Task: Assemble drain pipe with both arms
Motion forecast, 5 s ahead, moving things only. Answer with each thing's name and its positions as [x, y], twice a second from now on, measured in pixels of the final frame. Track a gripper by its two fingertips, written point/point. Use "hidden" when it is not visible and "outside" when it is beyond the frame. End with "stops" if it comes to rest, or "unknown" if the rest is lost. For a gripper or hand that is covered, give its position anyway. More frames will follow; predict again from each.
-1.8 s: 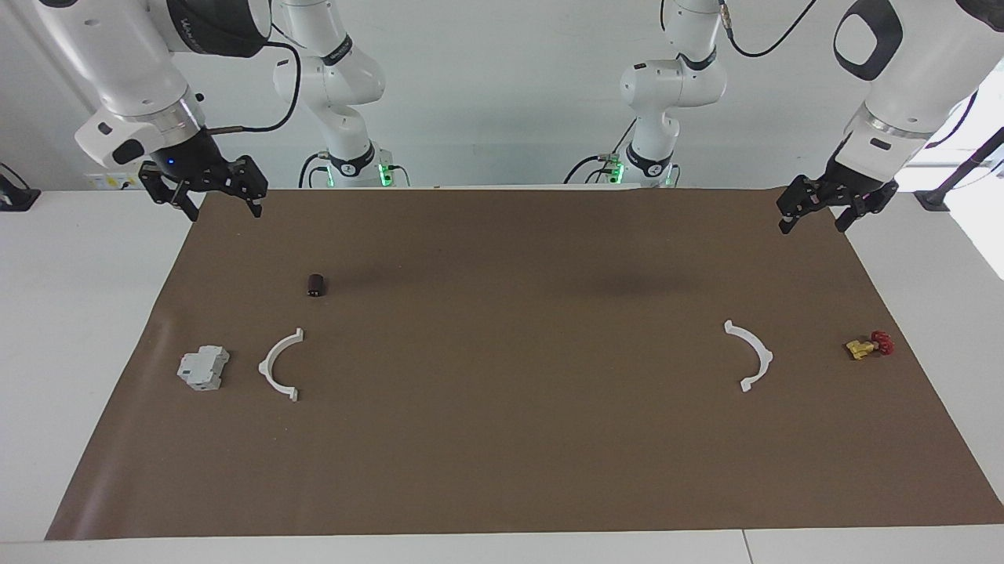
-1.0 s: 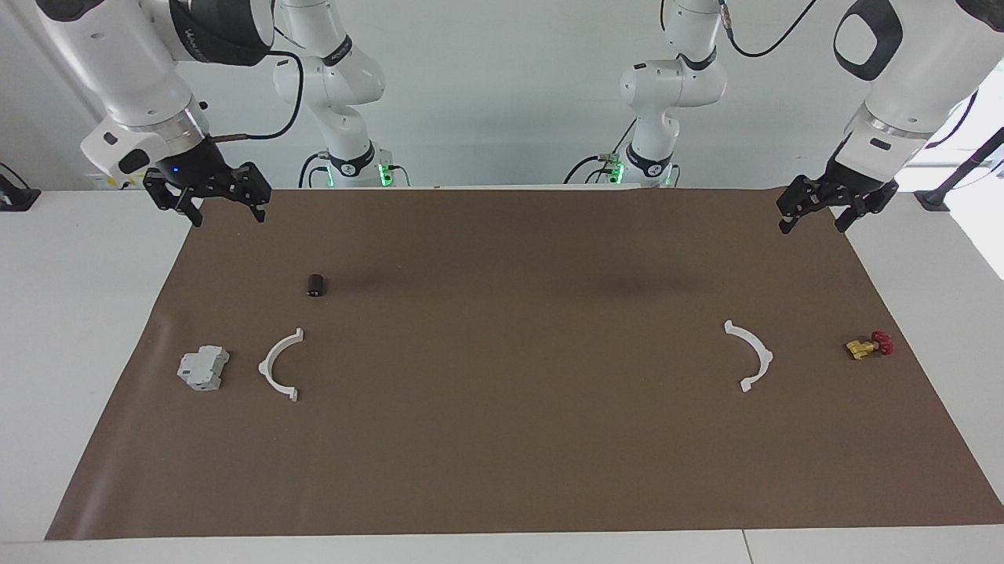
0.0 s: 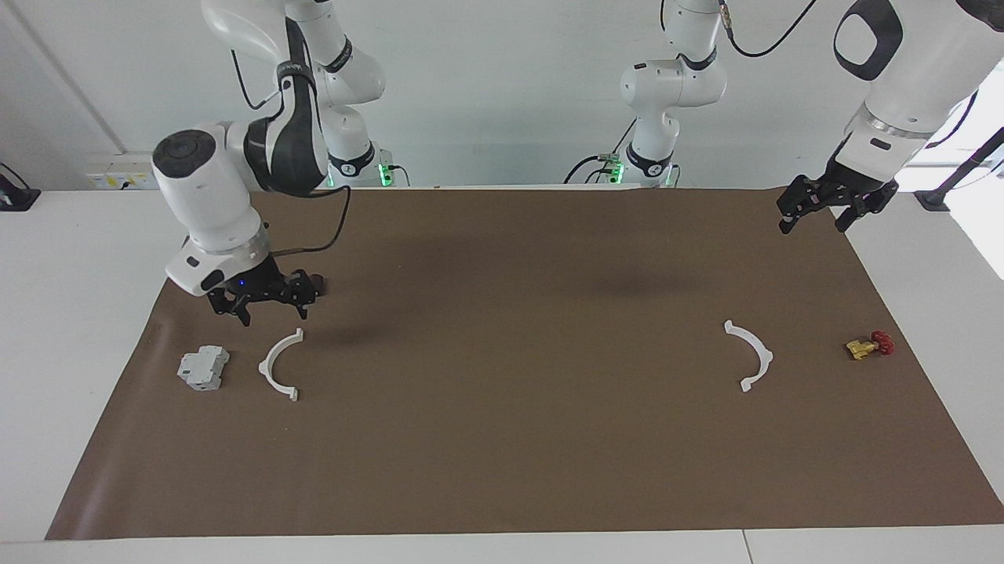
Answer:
white half-ring pipe clamp: [279, 363] [279, 363] [279, 363] [279, 363] [321, 359] [411, 349] [483, 346] [513, 351] stops
robot's left gripper: [787, 229]/[840, 227] [787, 229]/[840, 227] [787, 229]/[840, 227] [787, 229]/[840, 227] [787, 229]/[840, 227] [787, 229]/[840, 227] [787, 229]/[840, 227] [787, 229]/[840, 227] [790, 237]/[842, 235] [793, 269]/[844, 268] [775, 315]/[822, 315]
robot's right gripper: [258, 338]/[308, 333] [249, 354]/[290, 347] [245, 370]/[279, 363] [251, 373]/[280, 367] [256, 377]/[272, 373] [332, 371]/[342, 369] [481, 351]/[490, 350] [493, 360]/[502, 359] [495, 359]/[505, 357] [481, 363]/[524, 355] [300, 308]/[355, 312]

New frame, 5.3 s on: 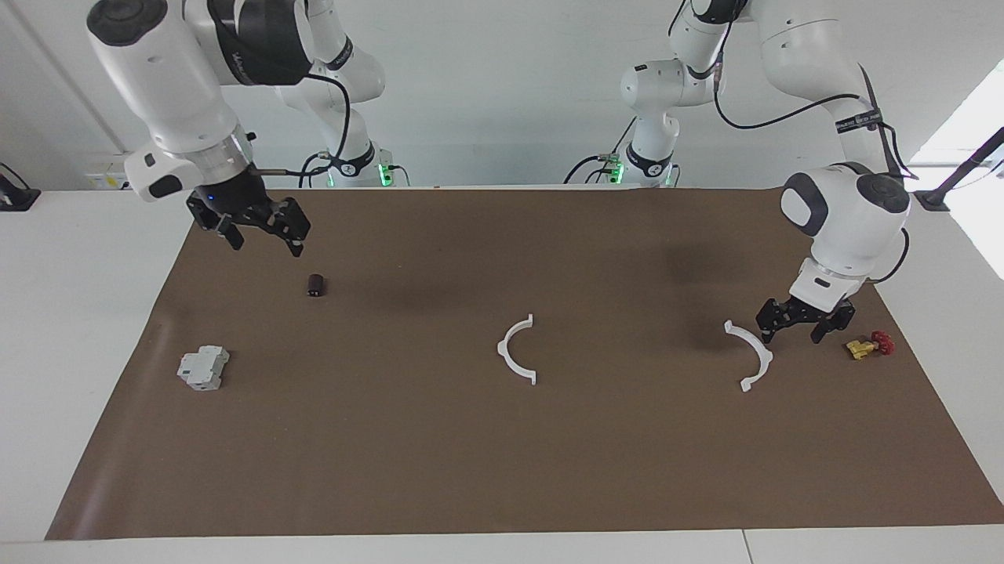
white half-ring pipe clamp: [751, 354] [751, 354] [748, 355] [739, 357] [689, 357] [618, 359] [580, 360] [557, 352] stops
robot's left gripper: [770, 340]/[816, 339] [757, 361]/[799, 361] [754, 358]/[785, 356] [755, 357]/[764, 356] [707, 359]/[717, 358] [613, 366]/[622, 365] [577, 362]/[586, 361] [566, 354]/[576, 354] stops
robot's right gripper: [239, 244]/[295, 251] [195, 210]/[251, 216] [203, 214]/[261, 219] [204, 208]/[261, 212] [201, 207]/[257, 210] [194, 207]/[250, 211] stops

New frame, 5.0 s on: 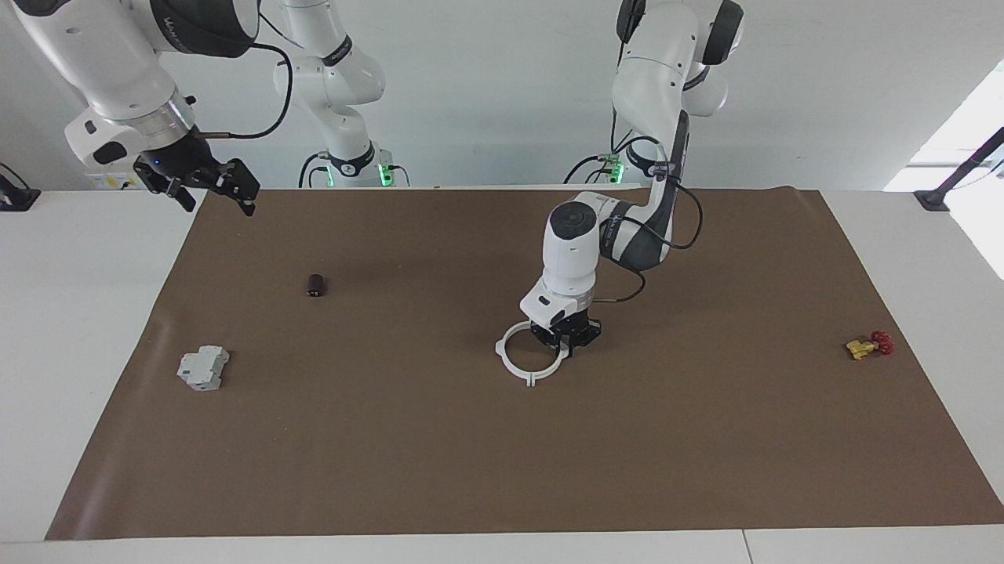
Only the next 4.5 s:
robot's left gripper: [560, 354]/[570, 354] [556, 355]/[573, 355] [566, 355]/[610, 354] [668, 334]/[713, 323] [750, 285]/[798, 278] [800, 234]/[850, 227] [806, 222]/[856, 215] [798, 220]/[847, 213] stops

